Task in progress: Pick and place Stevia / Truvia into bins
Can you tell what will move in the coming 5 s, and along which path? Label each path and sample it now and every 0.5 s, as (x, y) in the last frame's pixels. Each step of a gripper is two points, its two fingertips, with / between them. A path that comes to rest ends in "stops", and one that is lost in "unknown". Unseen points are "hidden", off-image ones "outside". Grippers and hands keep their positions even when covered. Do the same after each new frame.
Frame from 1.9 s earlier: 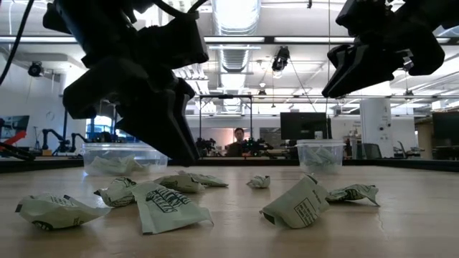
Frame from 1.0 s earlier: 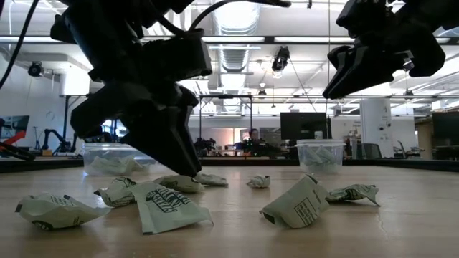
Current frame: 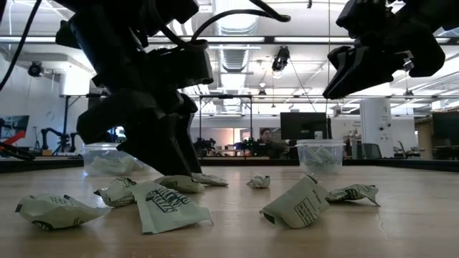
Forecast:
slim green sweetener packet: (204, 179) (205, 169) (193, 149) (160, 140) (127, 131) (121, 150) (122, 161) stops
robot's left gripper: (196, 175)/(189, 184) (194, 177)/(193, 178) (195, 123)/(195, 123) (150, 94)/(150, 94) (123, 120)/(123, 120) (122, 119)/(122, 123) stops
robot's right gripper: (330, 98)/(326, 97) (330, 98)/(326, 98) (329, 98)/(326, 97) (329, 98)/(326, 98) (327, 96)/(324, 96) (328, 97)/(324, 97) (341, 73)/(332, 75) (360, 139)/(348, 141) (359, 159)/(342, 161) (381, 166)/(339, 171) (388, 161)/(337, 163)

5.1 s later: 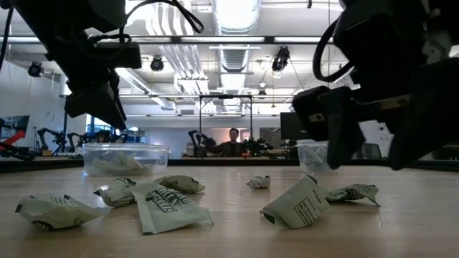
twisted green sweetener packet: (346, 194) (346, 194) (326, 192) (314, 186) (302, 144) (308, 95) (317, 127) (316, 128) (317, 147) (318, 158) (318, 158)
robot's left gripper: (123, 118)/(123, 125) (123, 119)/(123, 126) (123, 119)/(124, 126) (123, 120)/(123, 127) (123, 119)/(123, 126) (124, 119)/(124, 126) (124, 119)/(124, 126) (124, 118)/(125, 125) (124, 118)/(125, 125) (133, 111)/(134, 117) (180, 95)/(177, 95)
robot's right gripper: (383, 168)/(333, 168) (377, 196)/(329, 190) (352, 201)/(330, 196) (340, 198)/(339, 198) (328, 152)/(328, 152) (321, 100)/(321, 100) (328, 128)/(328, 128) (328, 131)/(328, 131) (327, 131)/(326, 128) (322, 113)/(320, 109) (329, 99)/(325, 96)

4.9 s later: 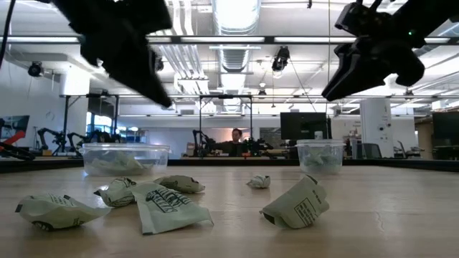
curled green sweetener packet: (179, 184) (179, 184) (179, 184) (178, 184) (178, 184) (178, 183) (177, 179) (182, 138) (160, 108) (138, 112) (136, 113)
crumpled green sweetener packet: (118, 192) (118, 192) (118, 192) (122, 189) (126, 187) (126, 187) (124, 190) stops
robot's left gripper: (168, 104)/(167, 106) (191, 117)/(184, 116) (206, 145)/(195, 148) (200, 163)/(188, 169) (186, 176)/(173, 182) (183, 179)/(170, 186) (171, 182)/(170, 183) (187, 143)/(187, 143) (159, 104)/(159, 105) (130, 117)/(130, 117) (135, 109)/(135, 110)
robot's right gripper: (328, 99)/(324, 96) (329, 90)/(324, 90) (331, 92)/(326, 92) (331, 95)/(327, 94) (332, 95)/(328, 95) (332, 95)/(327, 95) (331, 95)/(328, 95) (331, 95)/(327, 94) (330, 93)/(326, 93) (327, 90)/(323, 89) (327, 90)/(323, 90)

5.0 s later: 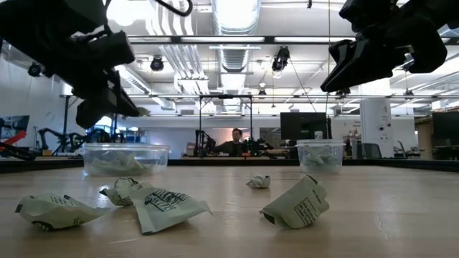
curled green sweetener packet: (136, 113) (129, 157) stops
robot's right gripper: (327, 90)/(323, 90) (327, 91)/(324, 91) (331, 75)/(324, 76) (284, 125)/(275, 123) (270, 169)/(251, 161) (266, 169)/(248, 162) (266, 168)/(248, 163) (262, 188)/(244, 179) (270, 195)/(254, 189) (270, 195)/(256, 190) (269, 187)/(264, 184)

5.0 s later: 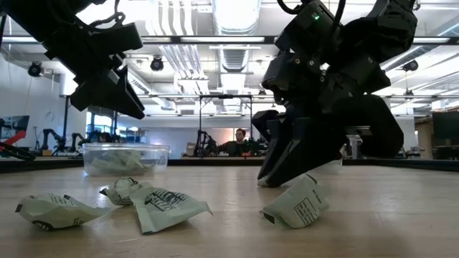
small balled-up sweetener packet: (267, 181) (264, 171) (280, 118) (306, 117) (308, 125) (309, 132) (313, 153) stops
robot's left gripper: (141, 108)/(142, 113) (141, 108)/(141, 113) (142, 107)/(142, 113) (143, 106)/(143, 112) (144, 106)/(144, 112) (145, 105)/(145, 111) (146, 105)/(146, 111) (160, 103)/(157, 105) (136, 75)/(123, 71) (70, 106)/(31, 103) (90, 164)/(55, 169)
robot's right gripper: (269, 187)/(264, 184) (267, 174)/(264, 173) (284, 119)/(282, 119) (309, 117)/(309, 116) (314, 131)/(314, 130) (311, 133)/(311, 132) (308, 127)/(308, 123) (313, 96)/(310, 95) (321, 93)/(315, 93) stops

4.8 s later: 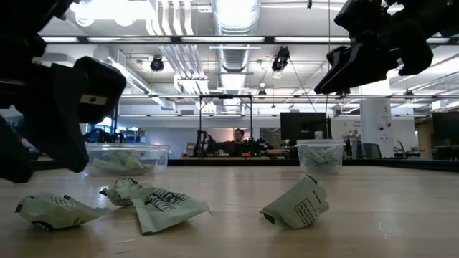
creased green sweetener packet: (60, 211) (47, 214) (33, 216) (76, 182) (114, 146) (138, 103) (144, 88) (125, 107) (114, 120) (113, 145) (113, 159)
robot's left gripper: (81, 162)/(42, 169) (87, 180)/(52, 187) (76, 202)/(33, 214) (57, 213)/(55, 213) (124, 127)/(123, 127) (143, 69)/(143, 69) (140, 81)/(140, 81) (110, 106)/(110, 106) (106, 112)/(106, 112) (103, 120)/(103, 120) (106, 115)/(104, 122)

